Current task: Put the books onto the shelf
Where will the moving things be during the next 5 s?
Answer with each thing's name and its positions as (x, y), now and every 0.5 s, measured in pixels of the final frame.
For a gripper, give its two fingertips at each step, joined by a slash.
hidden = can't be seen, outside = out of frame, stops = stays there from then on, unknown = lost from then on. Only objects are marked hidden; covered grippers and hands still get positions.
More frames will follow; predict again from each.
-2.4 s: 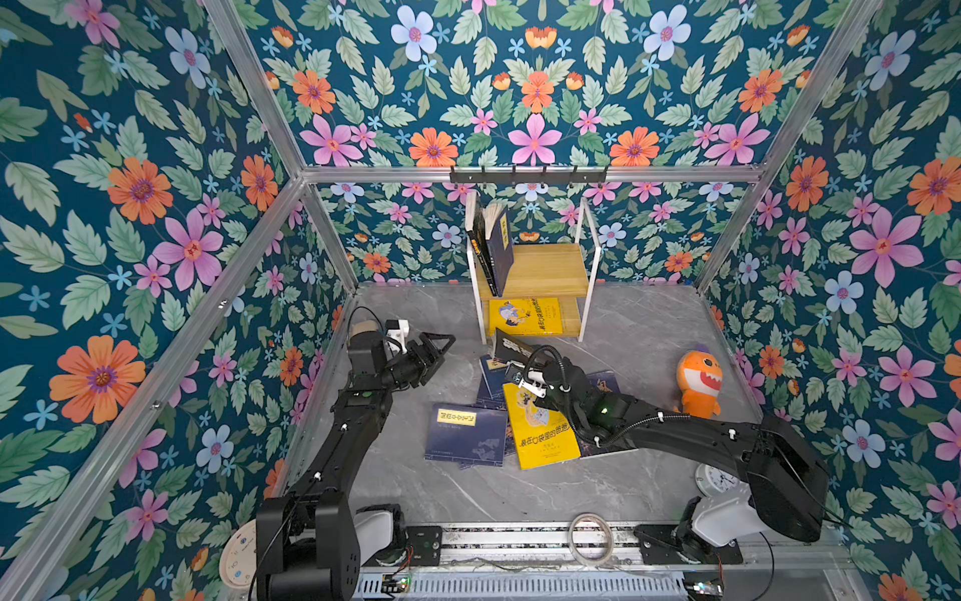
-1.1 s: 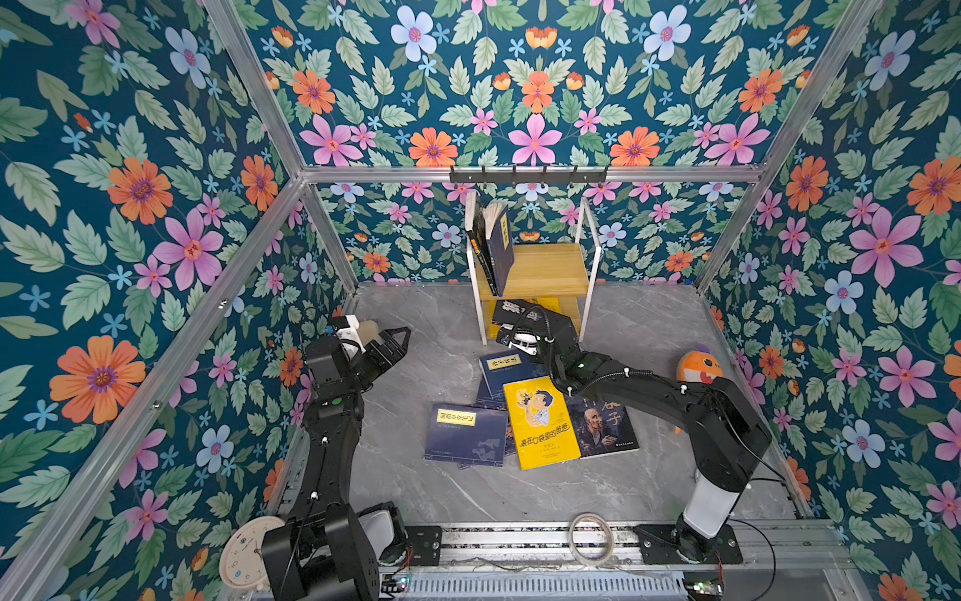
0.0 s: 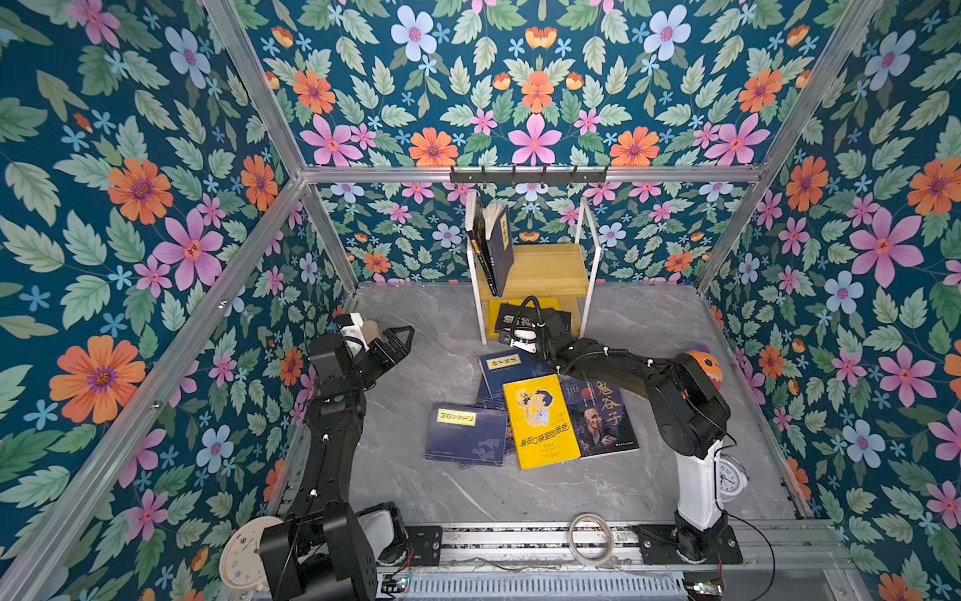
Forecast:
robot's right gripper: (535, 334)/(536, 332) (535, 328)/(535, 325) (533, 324)/(533, 321) (529, 325)/(530, 322) (526, 333)/(527, 321) (532, 342)/(534, 321) (533, 340)/(535, 325) (532, 337)/(534, 326) (533, 331)/(535, 322) (520, 335)/(523, 319) (509, 335)/(513, 319)

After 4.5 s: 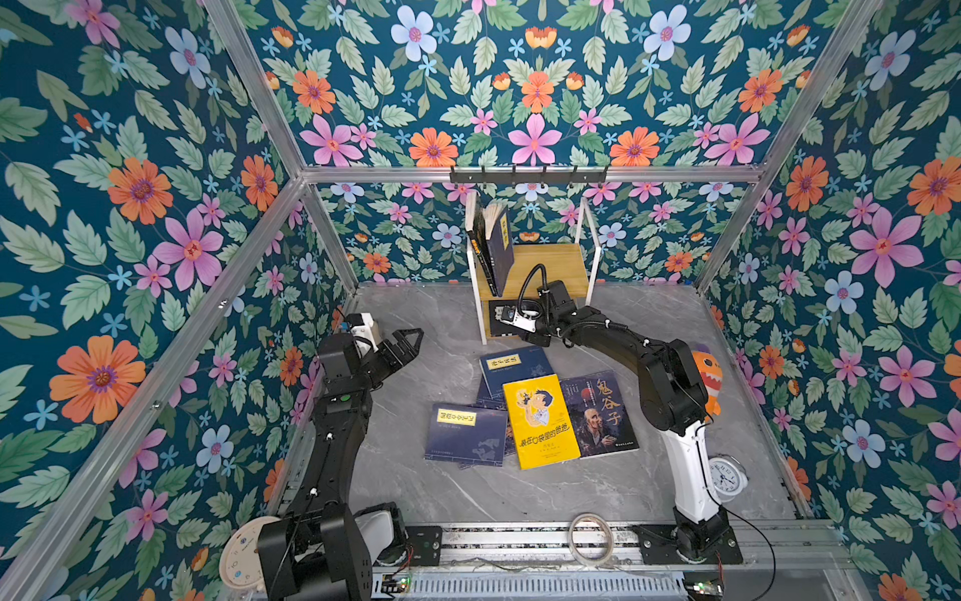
navy book with yellow label: (467, 434) (467, 434) (467, 434) (467, 434) (467, 434) (467, 434) (467, 434) (467, 434) (467, 434) (465, 430) (465, 412)
robot's left gripper: (398, 347)/(420, 331) (398, 348)/(420, 331) (399, 349)/(421, 333) (399, 349)/(421, 333) (399, 349)/(422, 334) (407, 356)/(437, 351) (422, 388)/(450, 385) (426, 417)/(456, 416) (440, 416)/(456, 415) (446, 407)/(447, 407) (441, 384)/(442, 384)
robot's right gripper: (521, 335)/(525, 319) (509, 336)/(513, 319) (507, 333)/(512, 318) (507, 330)/(511, 318) (510, 331)/(515, 314) (513, 383)/(518, 364) (502, 439)/(504, 430) (493, 442)/(495, 438) (479, 441)/(480, 438) (479, 439)/(481, 435) (480, 430)/(491, 409)

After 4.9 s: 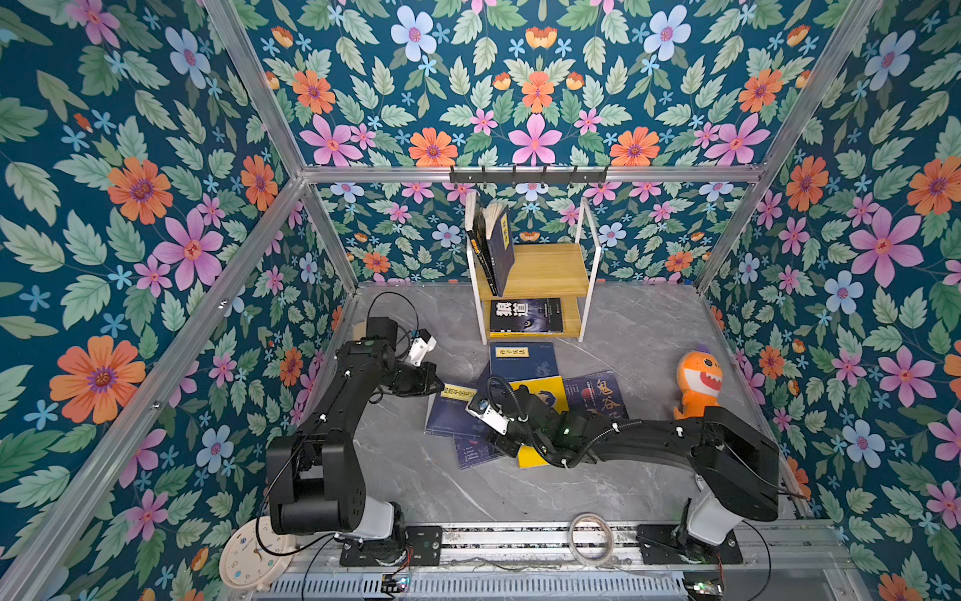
navy book with yellow label: (464, 413) (470, 401) (471, 395) (470, 392) (471, 373) (488, 340) (506, 306) (525, 273) (530, 252) (510, 251) (502, 251)
robot's left gripper: (443, 388)/(443, 387) (444, 376)/(445, 375) (445, 376)/(446, 375) (417, 356)/(446, 350) (395, 318)/(431, 319) (390, 332)/(429, 337) (397, 359)/(431, 364) (405, 359)/(437, 368) stops
robot's right gripper: (481, 433)/(490, 414) (466, 433)/(478, 406) (465, 419)/(472, 402) (473, 402)/(474, 401) (482, 386)/(483, 384) (499, 358)/(500, 357) (531, 321)/(533, 320) (560, 273)/(562, 273) (532, 265)/(534, 265) (515, 261)/(517, 261) (505, 264)/(506, 263)

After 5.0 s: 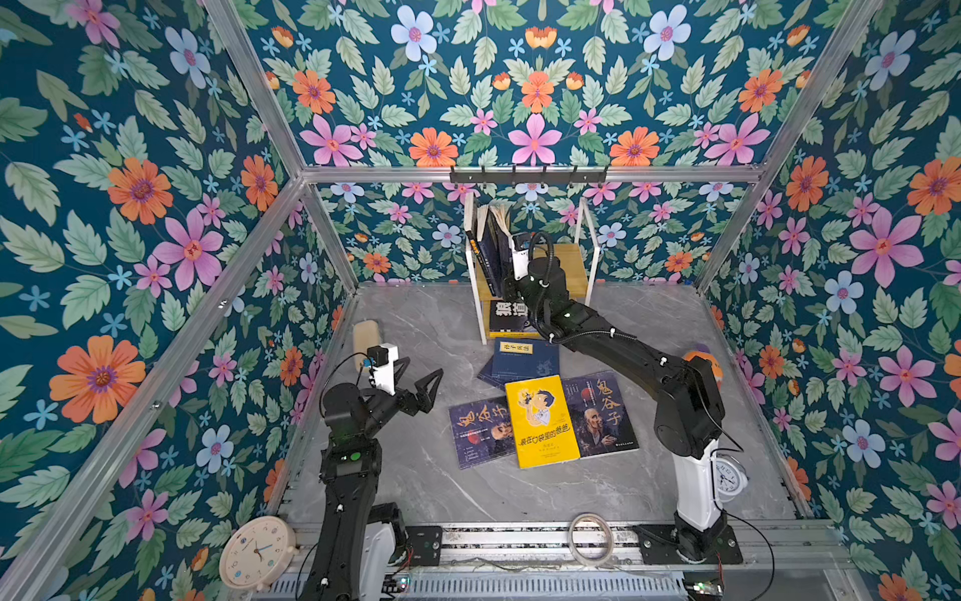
robot's left gripper: (409, 359)/(440, 370) (408, 359)/(440, 370) (408, 360)/(440, 371) (409, 360)/(440, 371) (408, 359)/(440, 371) (409, 360)/(440, 372) (407, 355)/(439, 364) (432, 275)/(437, 275) (466, 253)/(466, 253) (488, 262)/(488, 261) (476, 258)/(476, 258)
robot's right gripper: (505, 264)/(506, 263) (499, 265)/(500, 265) (486, 289)/(499, 280) (503, 290)/(528, 275) (493, 272)/(508, 256) (495, 276)/(503, 261) (496, 276)/(502, 262) (499, 263)/(501, 261) (509, 258)/(509, 258) stops

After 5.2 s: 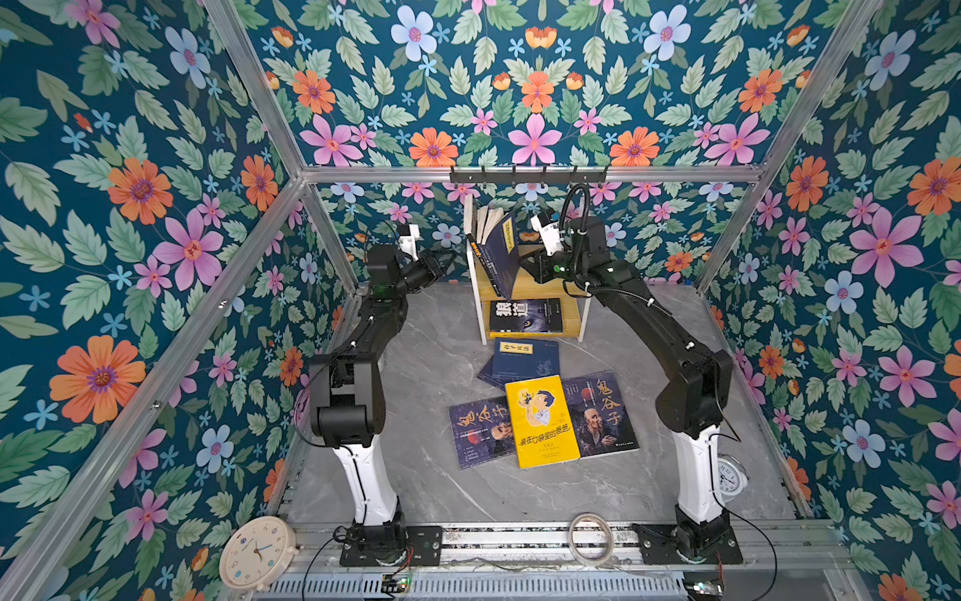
robot's left gripper: (454, 252)/(455, 251) (420, 283)/(431, 275) (402, 319)/(425, 312) (399, 319)/(424, 312) (398, 319)/(423, 311) (426, 330)/(451, 325) (470, 375)/(492, 366) (493, 387)/(511, 377) (509, 391)/(523, 383) (521, 383)/(524, 382) (525, 362)/(528, 362)
robot's right gripper: (518, 260)/(521, 258) (507, 293)/(525, 281) (504, 298)/(519, 289) (503, 293)/(517, 283) (505, 290)/(518, 281) (524, 323)/(540, 313) (560, 390)/(568, 388) (569, 416)/(570, 416) (568, 424)/(568, 424) (566, 422)/(566, 422) (567, 393)/(583, 391)

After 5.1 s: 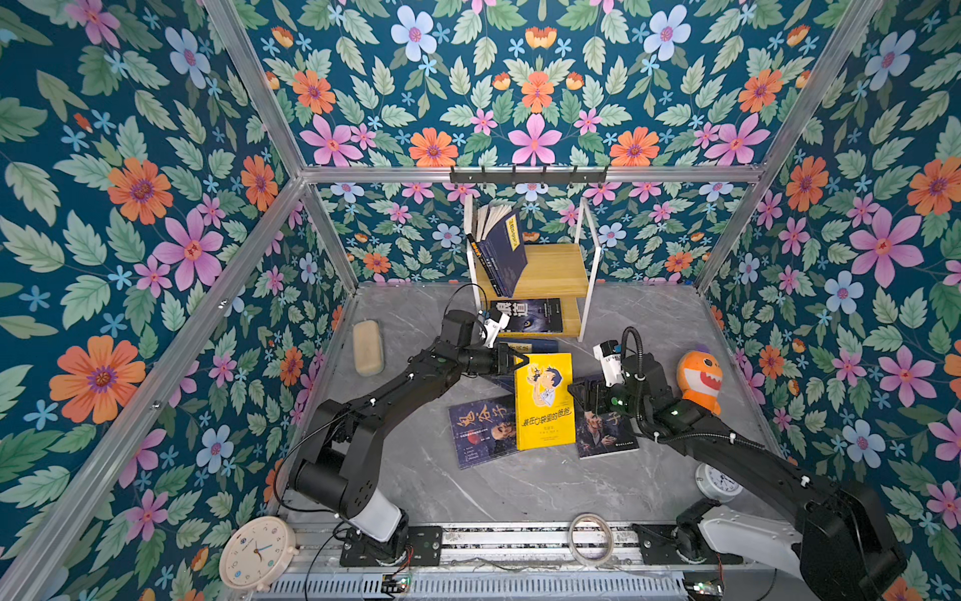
yellow cartoon book: (544, 401) (540, 389) (534, 380) (533, 380) (535, 387) (534, 392) (529, 396) (525, 400) (520, 399) (516, 390) (508, 377)
robot's left gripper: (525, 360)/(528, 360) (522, 346)/(524, 346) (508, 336)/(509, 337) (501, 334)/(502, 334) (475, 322)/(487, 328) (456, 327)/(475, 345) (478, 341)/(489, 367) (486, 346)/(494, 376) (504, 374)/(505, 380) (496, 373)/(498, 376) (487, 365)/(489, 364)
robot's right gripper: (568, 388)/(585, 386) (562, 383)/(585, 377) (550, 381)/(568, 373) (538, 376)/(542, 369) (542, 381)/(542, 379) (547, 388)/(547, 386) (535, 392)/(536, 389) (537, 397)/(537, 394) (529, 393)/(529, 390) (542, 402)/(545, 378) (559, 400)/(571, 369)

